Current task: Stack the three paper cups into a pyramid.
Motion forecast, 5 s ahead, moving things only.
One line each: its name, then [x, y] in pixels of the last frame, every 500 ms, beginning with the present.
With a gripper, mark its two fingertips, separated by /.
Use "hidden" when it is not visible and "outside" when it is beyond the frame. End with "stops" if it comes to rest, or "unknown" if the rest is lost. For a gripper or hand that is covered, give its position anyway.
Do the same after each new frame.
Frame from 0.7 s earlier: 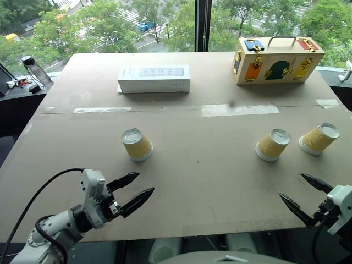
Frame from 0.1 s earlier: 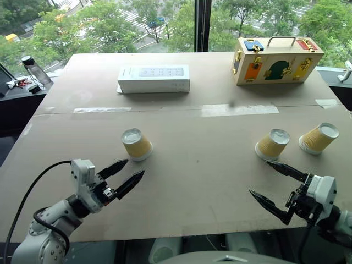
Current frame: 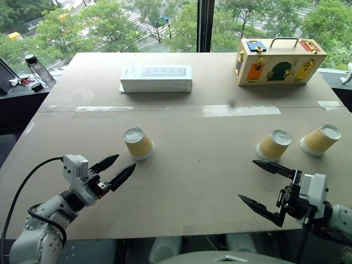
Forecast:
yellow paper cup: [137, 145] [140, 144] [143, 143] [179, 141] [189, 142] [190, 141] [189, 141] stops
yellow paper cup: [272, 145] [272, 145] [272, 145] [272, 145] [272, 145] [272, 145] [272, 145] [272, 145] [272, 145] [272, 142] [249, 139]
left gripper: [119, 155]/[136, 163] [128, 143]/[143, 151] [137, 131]/[150, 139] [178, 128]/[188, 140] [191, 129]/[199, 143] [194, 128]/[203, 148] [199, 135]/[205, 160] [203, 141]/[208, 171] [213, 146]/[221, 183] [218, 147]/[230, 189] [183, 142]/[196, 172]
right gripper: [238, 194]/[252, 161] [235, 188]/[251, 156] [233, 183]/[251, 151] [240, 184]/[260, 155] [247, 188]/[269, 162] [258, 178]/[280, 156] [284, 155]/[307, 142] [309, 133]/[333, 128] [288, 136]/[311, 129] [269, 141]/[288, 132] [245, 141]/[260, 129]

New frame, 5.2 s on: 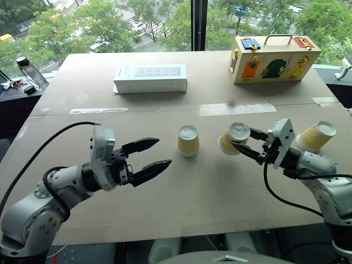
yellow paper cup: [234, 139] [216, 145] [213, 144] stops
yellow paper cup: [317, 138] [317, 138] [317, 138] [317, 138] [317, 138] [316, 136] [294, 124] [218, 109] [208, 119] [205, 122] [205, 123]
left gripper: [160, 140]/[172, 160] [144, 158]/[155, 182] [142, 158]/[152, 183] [150, 155]/[158, 182] [170, 147]/[175, 178] [184, 140]/[188, 173] [173, 130]/[180, 159] [123, 127]/[132, 150] [104, 143]/[111, 167] [94, 156]/[99, 181] [94, 158]/[99, 182]
right gripper: [230, 142]/[244, 127] [213, 149]/[222, 133] [209, 151]/[221, 131] [226, 146]/[241, 126] [278, 132]/[297, 123] [307, 128]/[327, 123] [286, 122]/[303, 115] [209, 111]/[226, 96] [200, 122]/[215, 105] [196, 126]/[210, 109] [203, 121]/[217, 96]

